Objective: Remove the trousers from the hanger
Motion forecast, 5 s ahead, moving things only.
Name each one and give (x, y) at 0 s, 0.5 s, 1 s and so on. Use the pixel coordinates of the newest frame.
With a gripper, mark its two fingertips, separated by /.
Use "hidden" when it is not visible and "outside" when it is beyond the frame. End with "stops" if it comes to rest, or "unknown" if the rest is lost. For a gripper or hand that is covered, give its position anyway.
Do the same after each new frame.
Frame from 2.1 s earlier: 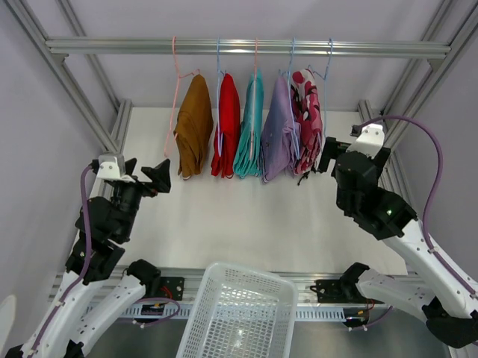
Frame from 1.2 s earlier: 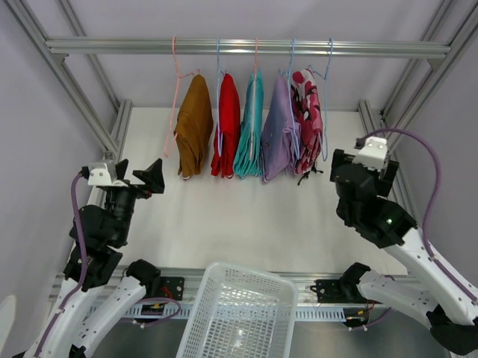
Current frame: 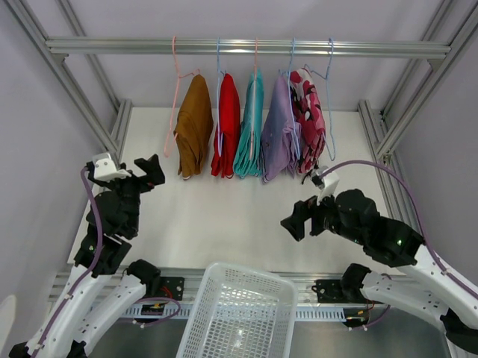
white plastic basket: (239, 322) (239, 322) (239, 322) (237, 322) (229, 319) (235, 307) (235, 281) (235, 254) (236, 231) (244, 223) (251, 219)
right gripper: (285, 225)/(300, 240) (261, 270)/(271, 264) (247, 284)/(256, 273) (246, 287)/(252, 280) (255, 281)/(259, 278) (274, 275)/(277, 273) (280, 262)/(283, 261) (285, 249)/(288, 249) (289, 238)/(292, 238) (290, 229)/(301, 232) (289, 224)/(307, 229)

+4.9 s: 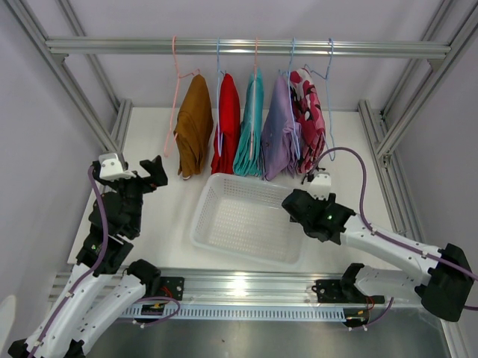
white plastic basket: (251, 219) (251, 219) (251, 219) (251, 219) (265, 220) (285, 222) (317, 223) (355, 221) (367, 213) (371, 200) (367, 187)
right gripper: (291, 222)/(310, 227) (270, 244)/(283, 241) (255, 264)/(264, 256) (251, 276)/(259, 267) (261, 271)/(264, 267) (273, 276)/(277, 273) (290, 268)/(293, 266) (313, 244)/(316, 243) (321, 223)/(324, 224) (326, 205)/(329, 208) (325, 193)/(328, 195)

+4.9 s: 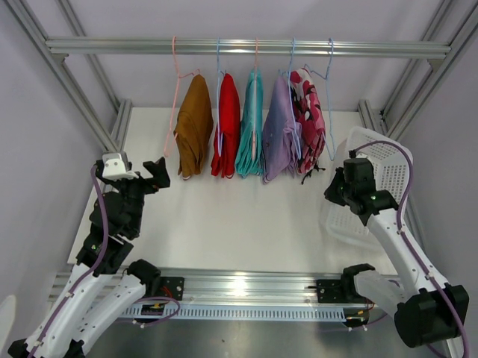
white plastic basket: (367, 188) (366, 183) (364, 183) (354, 184) stops
right gripper: (326, 194)/(329, 196) (324, 192)/(327, 194) (320, 188)/(324, 190) (310, 181)/(322, 187) (313, 176)/(328, 181) (327, 191)/(341, 198) (342, 211)/(356, 222) (344, 227)/(358, 240) (337, 226)/(350, 238) (337, 217)/(347, 228) (344, 219)/(353, 229)

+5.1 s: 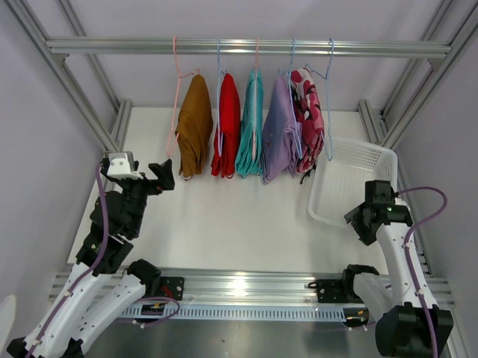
white plastic basket: (353, 185) (321, 178) (329, 176) (340, 179) (344, 180) (348, 180) (352, 180) (351, 181) (347, 171) (348, 165) (349, 159)
right gripper: (345, 219)/(354, 230) (352, 202)/(358, 208) (350, 198)/(356, 206) (343, 202)/(355, 214) (331, 186)/(345, 197) (310, 187)/(324, 191) (310, 190)/(321, 192) (307, 180)/(313, 181) (304, 170)/(312, 172) (305, 167)/(316, 172) (306, 165)/(321, 171)

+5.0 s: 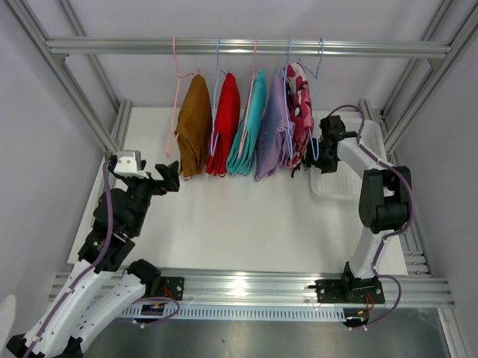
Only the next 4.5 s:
brown trousers: (193, 128) (193, 128) (193, 128) (193, 128) (193, 128) (194, 127) (196, 126) (193, 120) (180, 137) (166, 153)
pink hanger: (179, 101) (179, 101) (179, 101) (179, 101) (179, 101) (180, 101) (181, 102) (178, 102) (168, 121) (157, 141)
left gripper: (145, 160)/(178, 161) (144, 160)/(177, 160) (148, 162)/(178, 156) (150, 139)/(177, 133) (138, 100)/(166, 95) (169, 98)/(190, 93) (191, 106)/(199, 102) (195, 108)/(198, 105) (186, 125)/(189, 123) (177, 142)/(180, 140)
right gripper: (305, 166)/(320, 172) (310, 156)/(325, 162) (318, 161)/(333, 166) (331, 157)/(350, 164) (301, 184)/(320, 183) (314, 210)/(332, 208) (312, 216)/(330, 215) (308, 218)/(326, 217) (303, 217)/(321, 215) (298, 215)/(316, 213)

